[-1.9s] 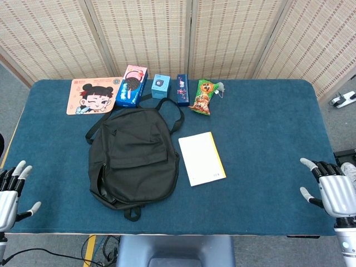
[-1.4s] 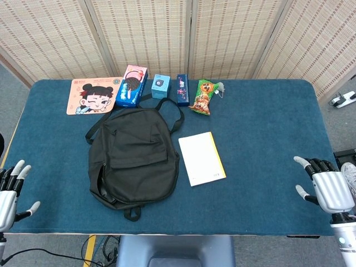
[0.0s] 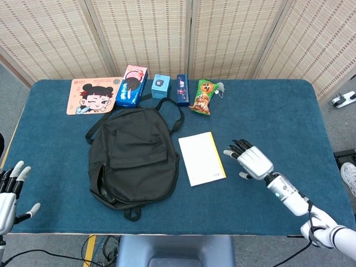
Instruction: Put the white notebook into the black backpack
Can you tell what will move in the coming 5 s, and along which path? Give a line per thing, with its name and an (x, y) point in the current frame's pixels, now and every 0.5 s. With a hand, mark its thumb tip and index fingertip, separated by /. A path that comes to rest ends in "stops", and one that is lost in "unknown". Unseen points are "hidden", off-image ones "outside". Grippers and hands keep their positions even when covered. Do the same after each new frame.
white notebook: (202, 159) (202, 159) (202, 159) (200, 158) (197, 156) (192, 152) (187, 148) (186, 147) (185, 145) (187, 143) (202, 136)
left robot hand: (39, 204)/(29, 167) (39, 204)/(29, 168) (39, 204)/(30, 168) (39, 205)/(30, 168) (38, 205)/(29, 169) (38, 204)/(29, 168) (39, 204)/(29, 167) (39, 204)/(30, 167) (39, 203)/(29, 166) (42, 198)/(35, 161) (59, 189)/(60, 153)
right robot hand: (240, 174)/(224, 151) (232, 174)/(214, 154) (227, 175)/(209, 157) (222, 175)/(205, 158) (216, 174)/(198, 158) (209, 170)/(193, 156) (201, 166)/(188, 154) (196, 165)/(184, 154) (194, 164)/(185, 153) (198, 161)/(191, 150) (215, 152)/(209, 141)

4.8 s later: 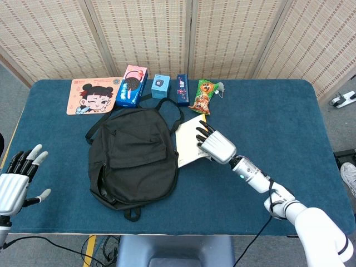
white notebook: (192, 141) (221, 125) (237, 120) (241, 121) (244, 122) (246, 122) (244, 122) (222, 138) (186, 170) (162, 182) (151, 177)
left robot hand: (50, 190)/(47, 152) (77, 187)/(86, 153) (96, 191)/(111, 161) (108, 198)/(125, 168) (117, 199)/(135, 172) (124, 192)/(138, 166) (125, 175)/(133, 156) (121, 159)/(126, 144) (115, 141)/(116, 126) (112, 134)/(111, 119) (111, 134)/(110, 120)
right robot hand: (204, 156)/(198, 145) (236, 143)/(230, 132) (254, 141)/(248, 129) (258, 142)/(253, 130) (260, 144)/(255, 131) (263, 144)/(258, 132) (261, 144)/(256, 132) (244, 161)/(238, 150) (213, 190)/(206, 184) (180, 198)/(173, 193) (159, 193)/(153, 188)

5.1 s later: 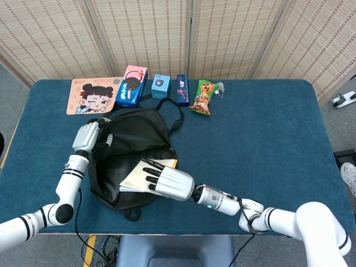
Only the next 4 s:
white notebook: (149, 176) (141, 177) (132, 181) (135, 171) (137, 167) (137, 163) (138, 161) stops
left robot hand: (111, 135)/(110, 120) (110, 136)/(110, 122) (109, 137)/(108, 122) (106, 138)/(105, 123) (104, 138)/(102, 123) (104, 140)/(102, 125) (105, 141)/(104, 127) (103, 146)/(105, 133) (100, 156)/(104, 143)
right robot hand: (156, 191)/(149, 187) (145, 194)/(138, 191) (137, 197)/(130, 196) (142, 186)/(136, 184) (145, 180)/(139, 177) (147, 172)/(139, 166) (147, 168)/(135, 158) (166, 172)/(148, 159) (215, 178)/(187, 153)

